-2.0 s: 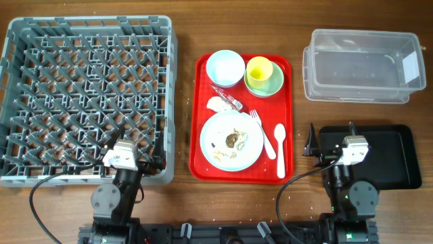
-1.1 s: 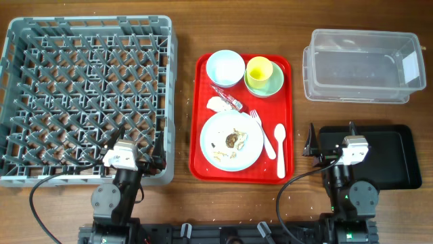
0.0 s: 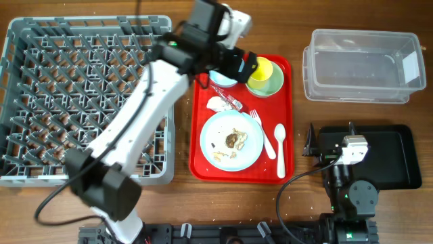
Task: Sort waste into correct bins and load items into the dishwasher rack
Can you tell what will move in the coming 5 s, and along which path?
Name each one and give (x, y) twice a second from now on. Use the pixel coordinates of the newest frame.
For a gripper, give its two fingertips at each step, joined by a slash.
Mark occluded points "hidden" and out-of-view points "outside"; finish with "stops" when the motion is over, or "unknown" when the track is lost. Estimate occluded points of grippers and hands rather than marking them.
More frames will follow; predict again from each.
yellow cup: (259, 72) hidden hidden (233, 28) (139, 45) (106, 53) (111, 54) (100, 60) (96, 69) (95, 71) (91, 76)
robot's left gripper: (225, 51)/(255, 66) (266, 62)/(280, 76) (266, 75)/(274, 83) (230, 23)/(230, 23) (92, 33)/(92, 33) (90, 48)/(90, 47) (103, 46)/(103, 46) (85, 82)/(85, 66) (108, 50)/(108, 50) (102, 56)/(102, 56) (65, 56)/(69, 51)

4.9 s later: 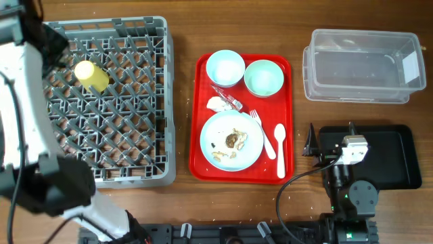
green bowl: (264, 79) (264, 79) (264, 79) (240, 77) (120, 71) (55, 83) (47, 100) (44, 114) (45, 115) (43, 118) (43, 118)
robot's left gripper: (53, 61)/(53, 61) (222, 64)/(245, 68) (270, 84)/(286, 96) (274, 94)/(279, 97) (172, 11)/(172, 11) (43, 64)/(43, 64) (38, 89)/(35, 83) outside (38, 108)/(38, 108) (26, 100)/(26, 100) (13, 127)/(13, 127)

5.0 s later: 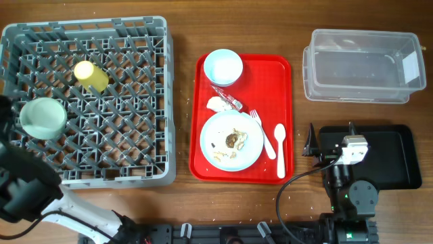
light blue bowl: (223, 67) (223, 67) (223, 67) (223, 67) (207, 68) (167, 71) (127, 75) (103, 97) (84, 120) (84, 129) (83, 134)
robot's left gripper: (13, 127)/(13, 127) (56, 100)/(56, 100) (11, 129)/(11, 129) (152, 38)/(181, 25) (235, 70)/(258, 76) (242, 70)/(242, 70) (133, 54)/(133, 54) (76, 95)/(76, 95) (68, 117)/(58, 101) (33, 131)/(33, 131) (81, 118)/(81, 118)

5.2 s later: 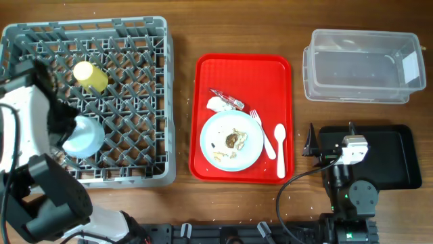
red wrapper: (227, 99) (227, 99) (227, 99) (227, 99) (227, 99) (227, 99) (227, 99) (265, 81) (329, 52) (353, 54) (342, 75)
robot's left gripper: (72, 136)/(72, 136) (109, 93)/(131, 71) (210, 90)/(236, 88) (180, 71)/(209, 62) (100, 72)/(116, 43) (95, 73)/(108, 42) stops
robot's right gripper: (311, 124)/(349, 123) (311, 124)/(349, 123) (311, 124)/(349, 123) (311, 124)/(349, 122) (336, 107)/(375, 85) (216, 68)/(238, 50) (202, 92)/(215, 82) (214, 89)/(218, 86) (301, 13)/(301, 13) (324, 22)/(347, 34) (195, 111)/(215, 97)

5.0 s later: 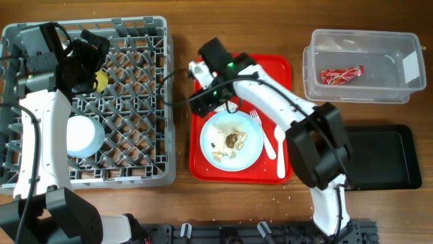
crumpled white napkin: (221, 104) (224, 100) (308, 49) hidden (348, 61) (348, 61) (348, 61) (348, 61) (348, 61) (348, 61) hidden
light blue plate: (231, 140) (231, 140) (231, 140) (231, 140) (231, 140) (231, 140) (232, 137) (235, 123) (241, 103) (268, 83) (327, 88)
food scraps and rice: (230, 142) (230, 142) (230, 142) (230, 142) (230, 142) (230, 142) (231, 138) (235, 124) (241, 106) (271, 88) (326, 98)
white plastic fork: (263, 134) (263, 134) (263, 134) (263, 134) (263, 134) (263, 134) (264, 134) (268, 133) (272, 133) stops
robot's right gripper: (195, 111)/(215, 97) (218, 100)/(220, 98) (343, 33)/(366, 45) (259, 69)/(286, 71) (204, 112)/(229, 102) (197, 161)/(209, 151) (207, 161)/(211, 157) (208, 142)/(208, 142) (217, 115)/(217, 115) (231, 93)/(232, 93) (296, 68)/(296, 68)

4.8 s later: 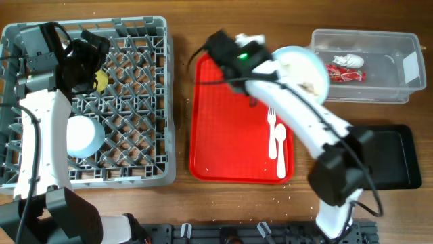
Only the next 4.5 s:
light blue plate: (299, 77) (361, 105) (379, 130) (376, 131) (369, 133) (370, 132) (373, 125) (365, 57) (173, 22) (154, 50)
food scraps and rice: (302, 83) (355, 121) (376, 149) (382, 153) (378, 156) (375, 159) stops
robot's right gripper: (262, 78)/(263, 78) (342, 80)/(342, 81) (362, 101)/(362, 101) (374, 104)/(374, 104) (366, 105)/(366, 105) (382, 108)/(382, 108) (384, 104)/(384, 104) (367, 50)/(367, 50) (183, 13)/(183, 13) (150, 49)/(153, 52)

